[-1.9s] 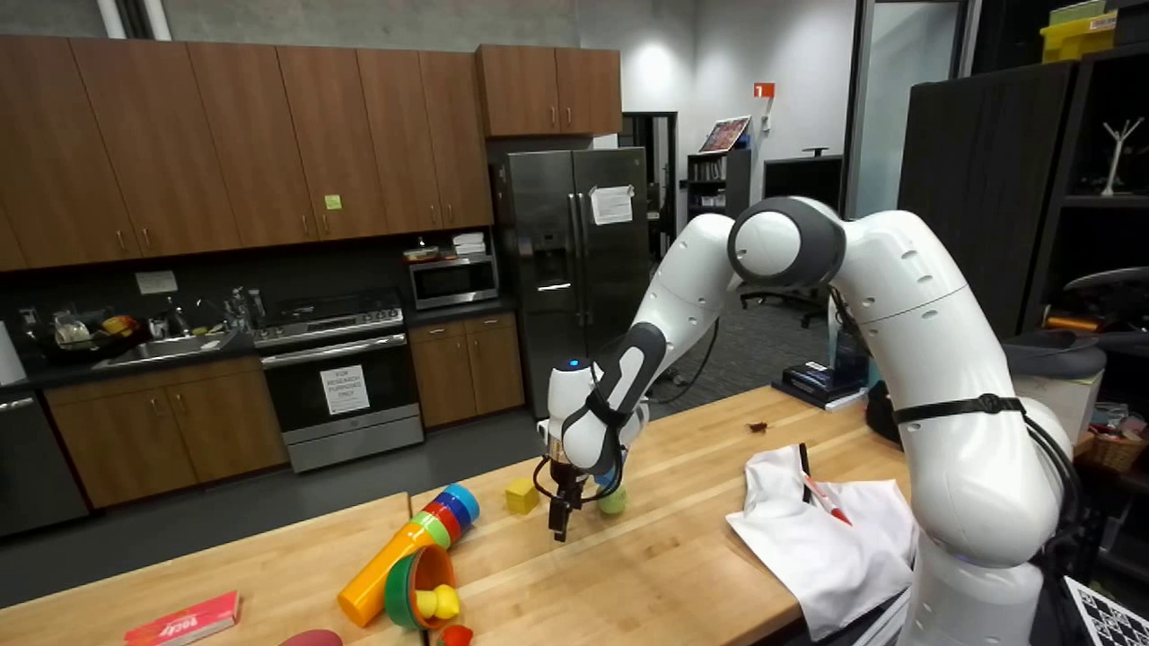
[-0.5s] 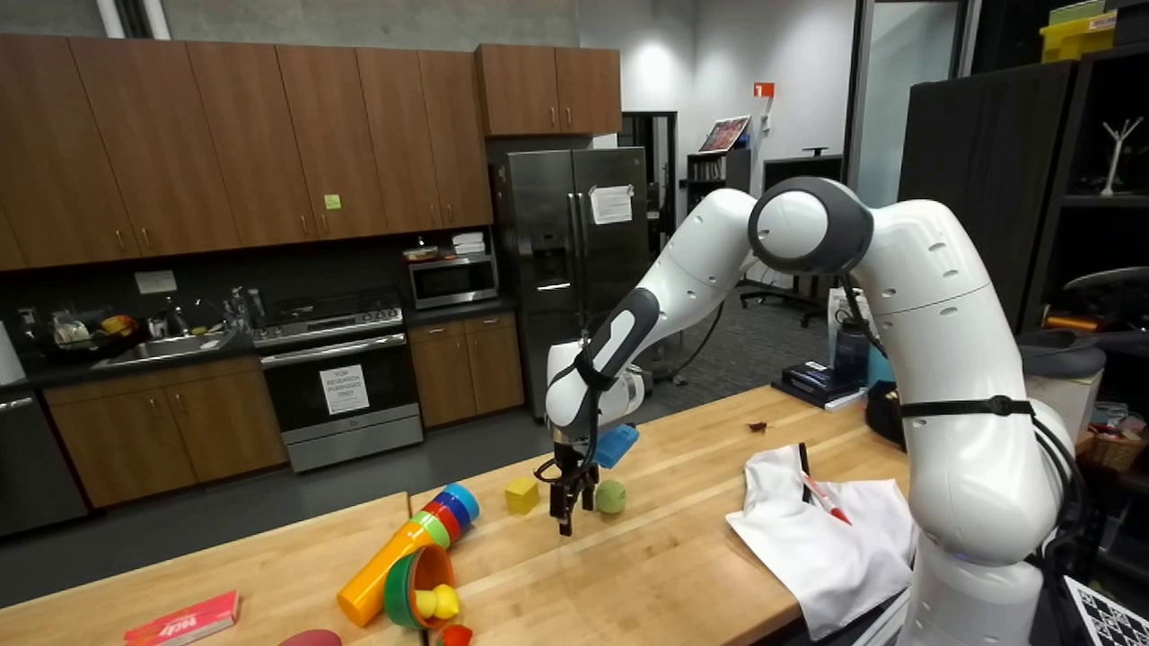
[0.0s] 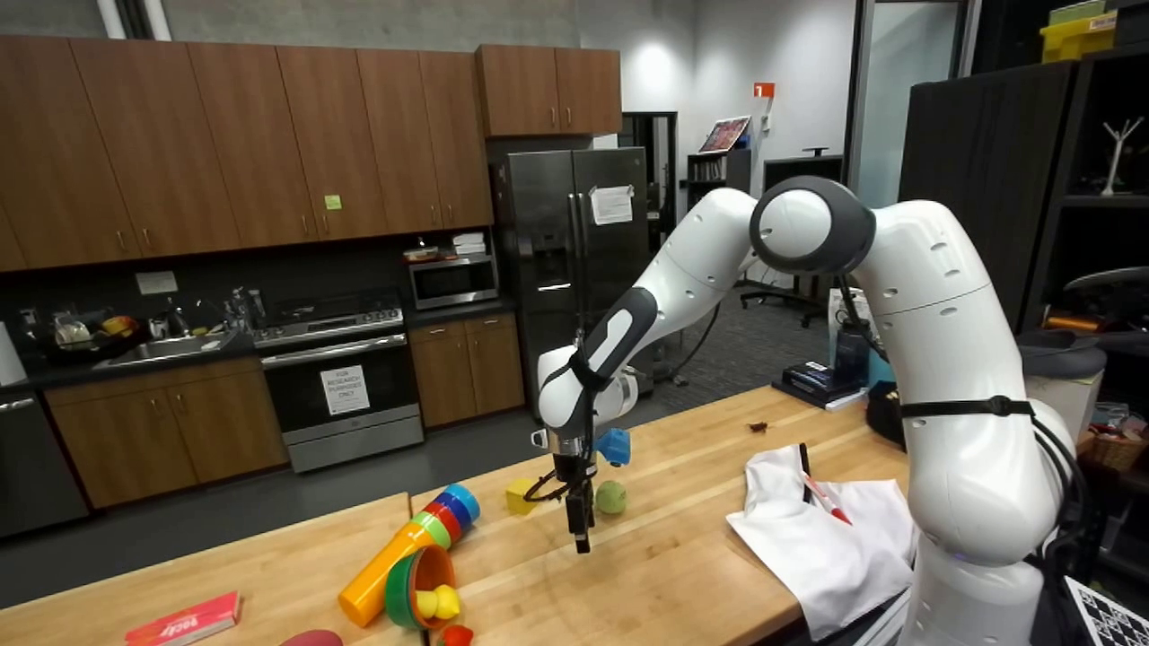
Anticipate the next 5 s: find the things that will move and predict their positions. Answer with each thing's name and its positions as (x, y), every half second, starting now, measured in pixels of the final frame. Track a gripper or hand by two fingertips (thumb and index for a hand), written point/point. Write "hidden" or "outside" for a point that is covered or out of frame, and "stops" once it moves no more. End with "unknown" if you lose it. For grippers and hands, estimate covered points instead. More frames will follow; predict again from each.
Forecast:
gripper: (589, 528)/(584, 551) (595, 528)/(605, 546) (603, 530)/(611, 540) (588, 519)/(588, 520) (588, 502)/(588, 503) (599, 489)/(599, 490) (607, 488)/(607, 488) (622, 487)/(622, 487) (639, 477)/(639, 477) (609, 456)/(609, 457) (591, 488)/(591, 488)

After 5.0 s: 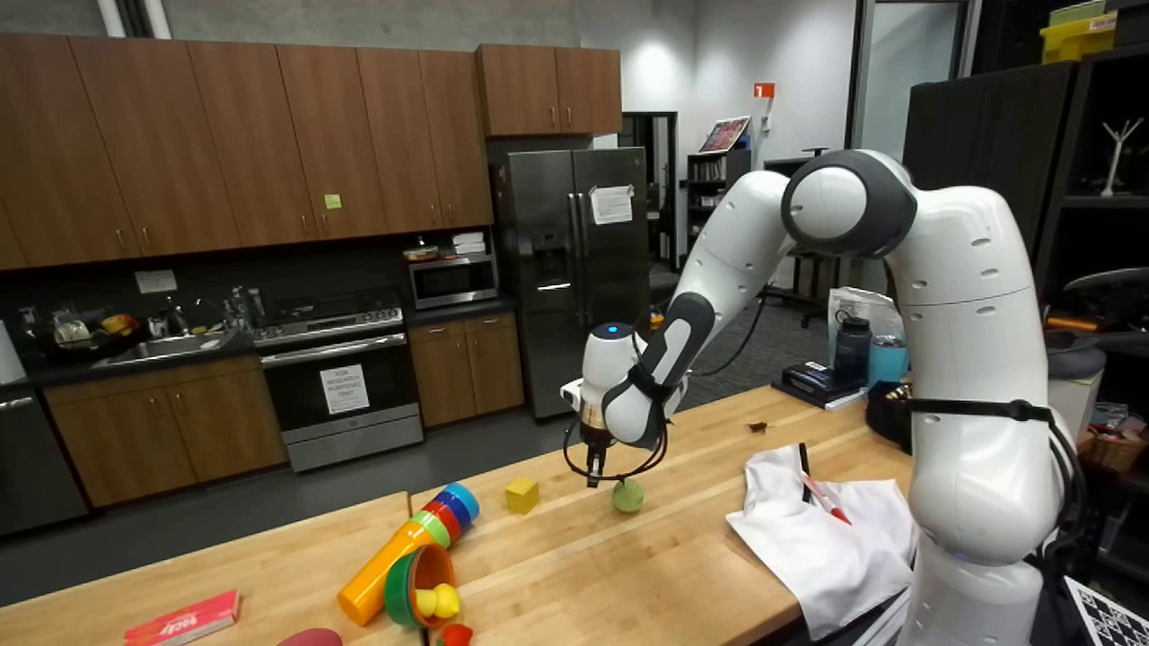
green tennis ball: (628, 497) (628, 497) (628, 497) (634, 496) (651, 492) (668, 489) (677, 487) (672, 489) (676, 492) (709, 500) (740, 506)
gripper: (591, 488)/(591, 488) (575, 525)/(575, 525) (583, 517)/(583, 517) (607, 504)/(607, 504) (643, 499)/(643, 499) (682, 498)/(682, 498) (646, 478)/(646, 478) (636, 470)/(636, 471) (640, 487)/(640, 487) (697, 499)/(697, 499) (716, 507)/(716, 508)

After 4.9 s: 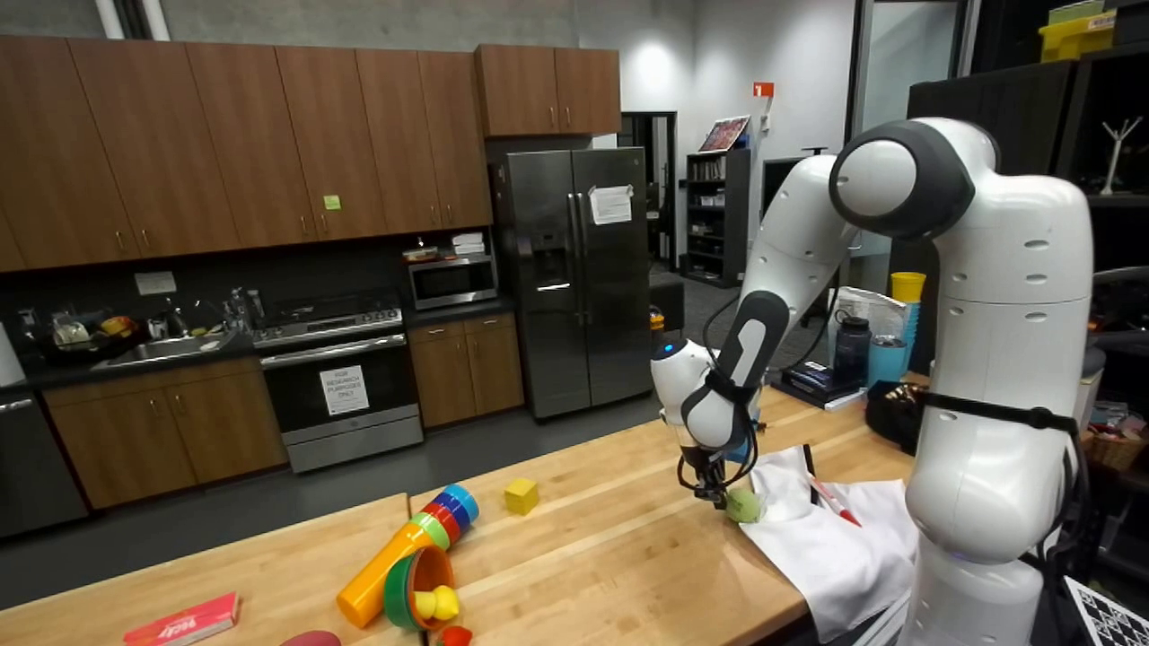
green tennis ball: (741, 506) (728, 505) (715, 504) (715, 512) stops
gripper: (721, 507)/(721, 507) (690, 518)/(690, 519) (681, 521)/(681, 522) (664, 517)/(663, 522) (664, 517)/(662, 523) (664, 517)/(662, 523) (664, 517)/(662, 523) (664, 517)/(662, 523) (664, 517)/(662, 523) (661, 514)/(659, 530) (686, 482)/(681, 516)

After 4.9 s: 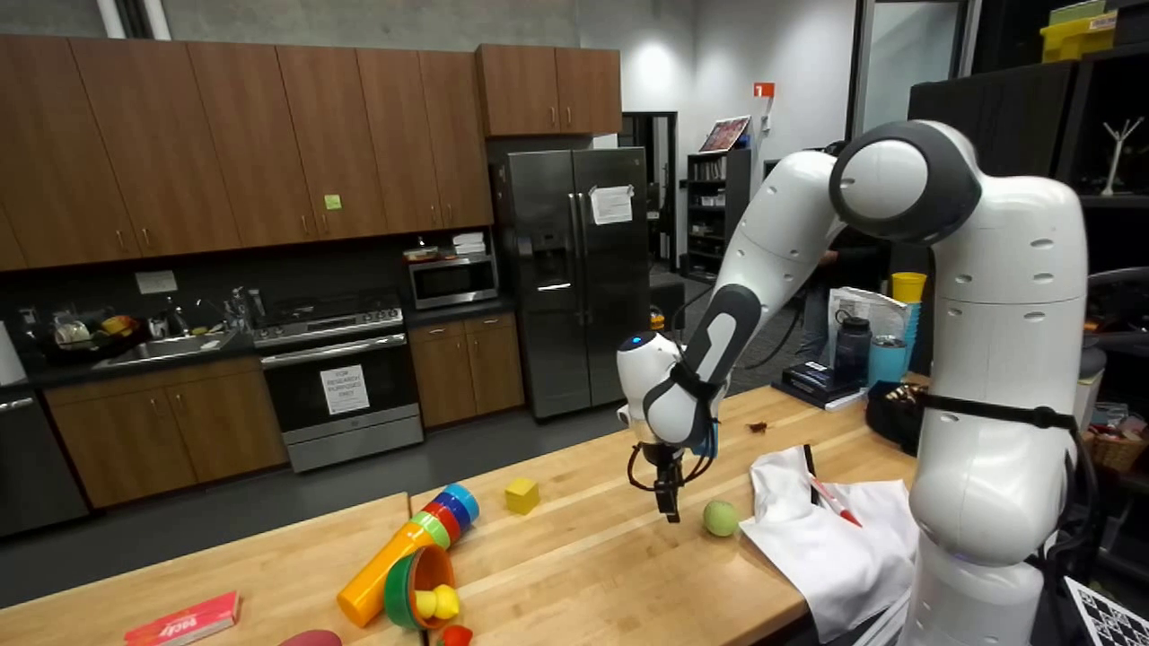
hand on the left: outside outside (621, 269)/(616, 275) (549, 281)/(544, 288) (407, 315)/(401, 324) (244, 360)/(237, 372) outside outside outside outside outside
hand on the right: outside (740, 257)/(736, 264) (675, 283)/(672, 290) (625, 345)/(628, 354) (491, 412)/(494, 424) (266, 461)/(263, 476) outside outside outside outside outside
gripper: (680, 487)/(675, 520) (714, 468)/(706, 501) (715, 459)/(703, 490) (714, 459)/(703, 490) (714, 456)/(703, 488) (722, 444)/(712, 477) (732, 463)/(719, 494) (737, 484)/(722, 513) (728, 489)/(716, 521) (722, 495)/(712, 525) (714, 501)/(708, 524)

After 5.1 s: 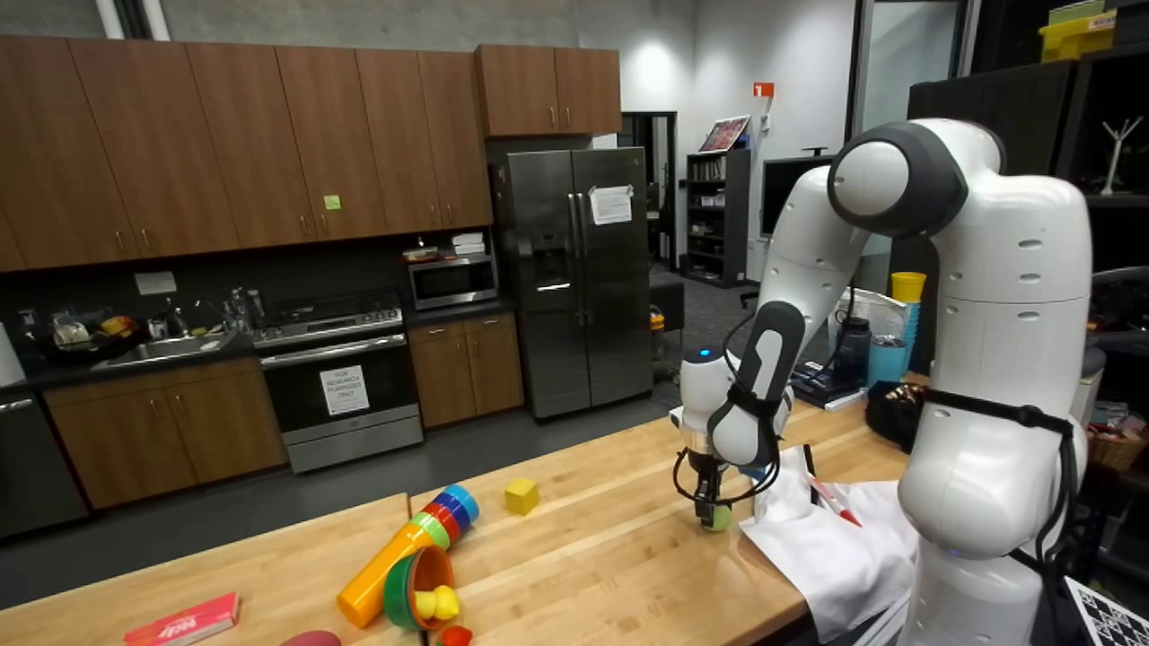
green tennis ball: (715, 515) (709, 518) (660, 565) (590, 636) (476, 633) (442, 591) (393, 565) (364, 567) (356, 545) hidden hidden
yellow toy lemon: (445, 603) (445, 603) (445, 603) (445, 603) (445, 603) hidden (440, 578) stops
red toy strawberry: (454, 639) (454, 639) (454, 639) (454, 639) (454, 639) (426, 639) stops
hand on the left: outside outside outside outside (118, 397)/(136, 415) (174, 422)/(170, 430) outside (424, 377)/(418, 384) outside outside outside
hand on the right: outside outside outside outside (36, 287)/(45, 269) (194, 267)/(205, 252) (311, 251)/(321, 239) (421, 245)/(430, 235) (519, 235)/(524, 226) outside (707, 334)/(713, 339)
gripper: (713, 501)/(707, 524) (710, 502)/(705, 525) (672, 529)/(671, 557) (588, 611)/outside (478, 613)/outside (450, 569)/(436, 608) (406, 543)/(379, 580) (381, 546)/(347, 583) (378, 527)/(344, 561) (381, 476)/(344, 501) (413, 442)/(378, 458)

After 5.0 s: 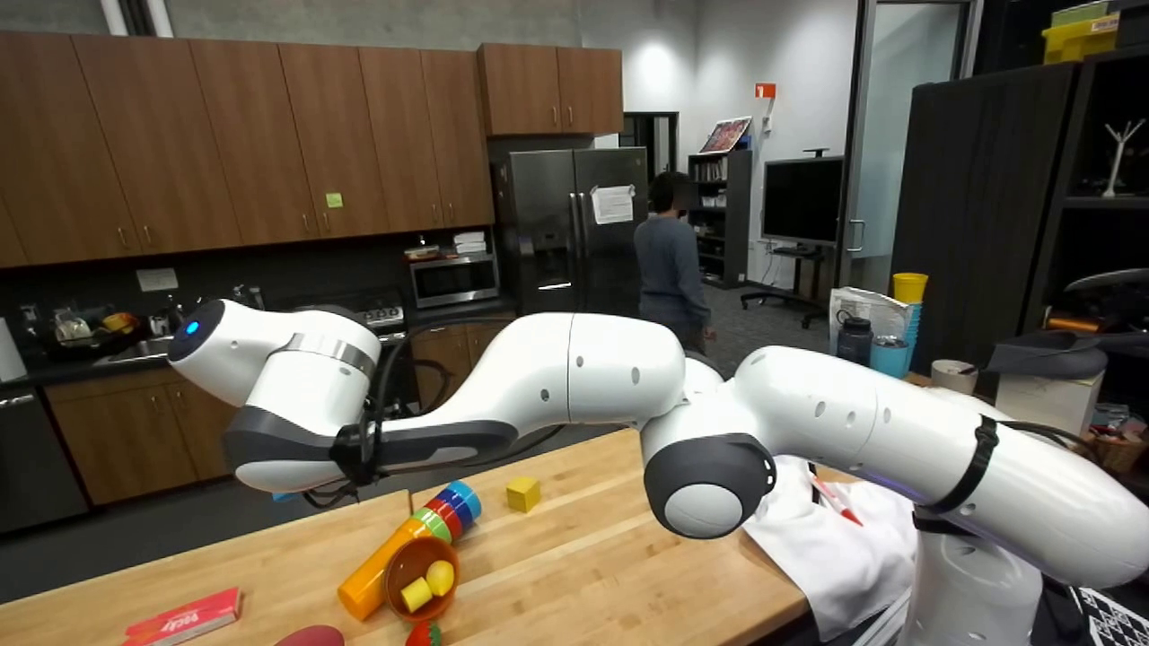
green tennis ball: hidden hidden hidden hidden hidden (293, 624) (294, 623) (300, 607) (315, 573) (321, 561) (325, 555)
stacked orange and green bowls: (420, 580) (419, 583) (397, 632) stops
yellow toy lemon: (440, 578) (439, 581) (420, 630) stops
hand on the left: outside outside outside (781, 251)/(779, 257) (753, 249)/(750, 255) (723, 244)/(719, 249) (691, 245)/(686, 250) (643, 251)/(637, 257) (587, 253)/(581, 259) (530, 260)/(524, 266) (478, 267)/(472, 273)
hand on the right: (707, 334)/(713, 339) (774, 298)/(781, 305) outside (817, 205)/(819, 194) (800, 206)/(803, 195) (779, 212)/(780, 203) (747, 218)/(746, 208) (698, 220)/(698, 209) (630, 229)/(632, 218) (563, 236)/(564, 225) (503, 241)/(505, 229)
gripper: (413, 442)/(378, 458) (422, 516)/(390, 518) (421, 492)/(389, 494) (380, 477)/(343, 485) (337, 519)/(294, 538) (305, 573)/(263, 602) (289, 616)/outside (320, 586)/(282, 618) (336, 553)/(298, 585) (340, 538)/(299, 568) (347, 538)/(306, 568)

